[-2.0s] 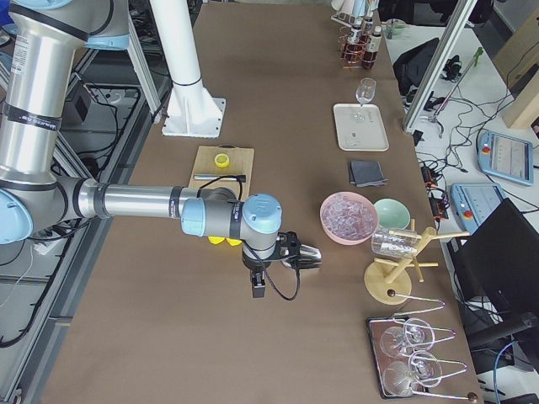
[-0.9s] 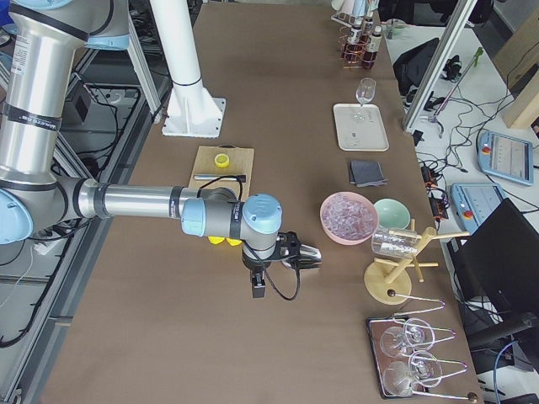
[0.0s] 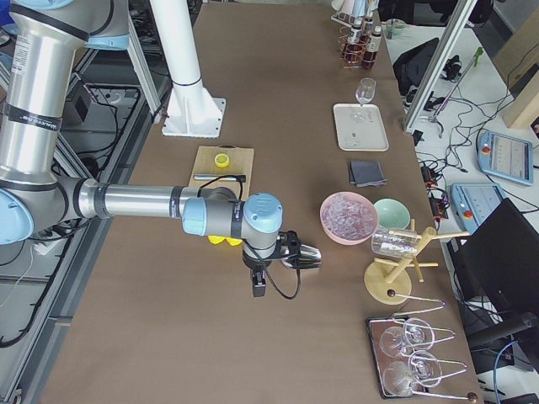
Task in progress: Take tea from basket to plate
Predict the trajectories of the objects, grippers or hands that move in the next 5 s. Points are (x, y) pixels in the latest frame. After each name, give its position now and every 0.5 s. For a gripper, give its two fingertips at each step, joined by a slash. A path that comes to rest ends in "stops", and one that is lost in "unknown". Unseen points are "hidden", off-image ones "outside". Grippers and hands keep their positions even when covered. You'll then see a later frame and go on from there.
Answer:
dark tea bottle with white label: (371, 48) (371, 48) (371, 48) (371, 48) (371, 48) (371, 48) (371, 48) (371, 48) (371, 48) (370, 43) (368, 34)
copper wire basket: (358, 45) (358, 45) (358, 45) (358, 45) (358, 45) (358, 45) (358, 45) (358, 45) (358, 45) (357, 41) (354, 33)
dark tea bottle with white label: (354, 40) (354, 40) (354, 40) (354, 40) (354, 40) (354, 40) (354, 40) (354, 40) (354, 40) (352, 36) (348, 28)
dark tea bottle with white label: (365, 36) (365, 36) (365, 36) (365, 36) (365, 36) (365, 36) (365, 36) (365, 36) (365, 36) (363, 32) (361, 23)
robot's left gripper: outside outside outside outside outside outside outside outside/(359, 1) (368, 3)/(364, 4) (368, 2)/(364, 3) outside

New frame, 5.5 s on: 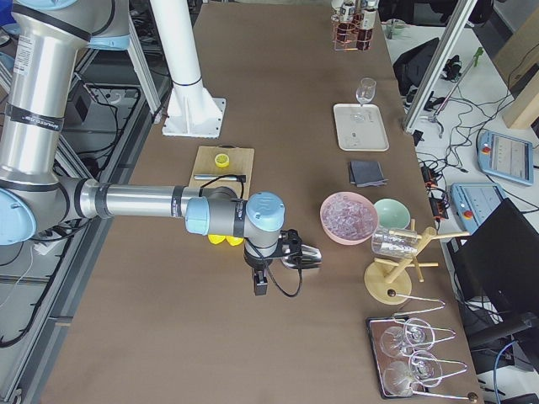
dark tea bottle with white label: (366, 26) (347, 28) (328, 29) (311, 39) (301, 65) (291, 88) (284, 100) (282, 107) (281, 110) stops
copper wire basket: (352, 26) (332, 27) (313, 28) (296, 37) (286, 60) (277, 82) (272, 93) (270, 100) (270, 105) stops
dark tea bottle with white label: (344, 20) (325, 21) (305, 22) (289, 31) (279, 54) (270, 75) (264, 87) hidden hidden hidden hidden
dark tea bottle with white label: (359, 15) (340, 15) (321, 16) (305, 24) (297, 46) (289, 66) (285, 79) hidden hidden hidden hidden
robot's left gripper: outside outside outside outside (299, 17)/(294, 17) (287, 40)/(282, 40) (284, 52)/(279, 52) (282, 57)/(277, 57) (283, 62)/(278, 61) stops
robot's right gripper: (254, 261)/(258, 290) (255, 260)/(259, 288) (259, 257)/(263, 285) (266, 252)/(273, 280) (278, 242)/(287, 269) (296, 207)/(301, 232) (306, 169)/(309, 192) (309, 124)/(308, 143) (299, 96)/(295, 113) (295, 86)/(290, 102) (290, 84)/(286, 98)

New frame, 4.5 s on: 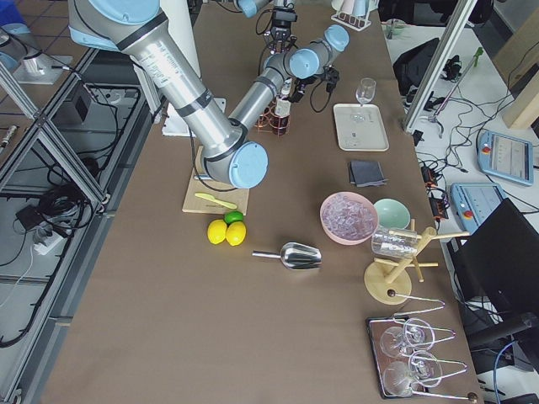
dark tea bottle with white label: (281, 111) (281, 111) (281, 111) (281, 111) (283, 108) (290, 96) (300, 87) (326, 90) (343, 103) (358, 117) (362, 120)
copper wire basket: (271, 106) (271, 106) (271, 106) (271, 106) (271, 106) (272, 106) (273, 106) (271, 103) (282, 85) (296, 63) (313, 45)
dark tea bottle with white label: hidden hidden hidden hidden hidden hidden hidden (264, 98) (275, 80) (288, 57) (305, 39)
dark tea bottle with white label: hidden hidden hidden hidden hidden hidden hidden (284, 89) (293, 73) (304, 52) (317, 31)
robot's left gripper: (284, 64)/(279, 63) (284, 63)/(279, 63) (283, 62)/(278, 62) (283, 63)/(277, 62) (282, 63)/(277, 62) (282, 63)/(277, 62) (282, 63)/(277, 62) (282, 61)/(277, 60) (286, 44)/(281, 44) (304, 16)/(299, 16) outside
robot's right gripper: (295, 85)/(290, 102) (289, 84)/(285, 98) (287, 86)/(284, 98) (285, 86)/(282, 96) (284, 89)/(283, 95) (291, 83)/(289, 89) (303, 62)/(300, 69) (333, 64)/(331, 72) (355, 89)/(353, 97) (361, 95)/(360, 103) (364, 97)/(364, 105)

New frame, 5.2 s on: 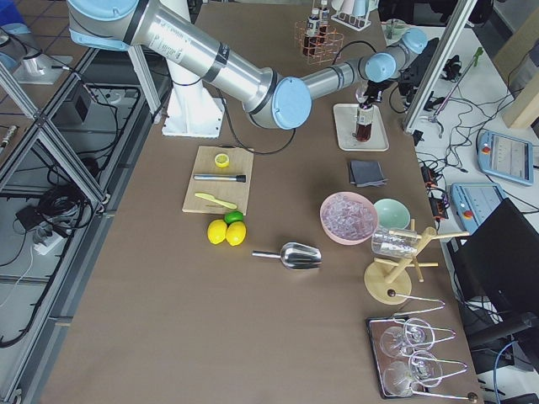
copper wire basket: (319, 38) (336, 30) (348, 29) (355, 39) (360, 46) stops
dark tea bottle with white label: (312, 32) (326, 26) (339, 26) (348, 35) (354, 42) stops
dark tea bottle with white label: (322, 24) (339, 19) (352, 20) (361, 29) (367, 36) stops
robot's left gripper: outside outside outside outside outside (377, 1)/(373, 2) (379, 2)/(369, 5) outside/(365, 4) outside outside outside
robot's right gripper: (364, 97)/(364, 104) (364, 95)/(364, 102) (363, 95)/(364, 103) (364, 94)/(365, 105) (366, 91)/(368, 104) (360, 107)/(363, 120) (342, 145)/(346, 163) (301, 174)/(307, 193) (282, 207)/(285, 229) (272, 235)/(270, 260) (271, 250)/(269, 277)

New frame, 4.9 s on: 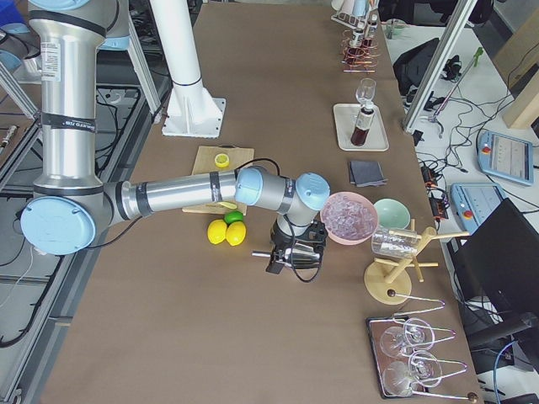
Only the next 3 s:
robot's left gripper: outside outside outside outside/(322, 2) outside outside outside

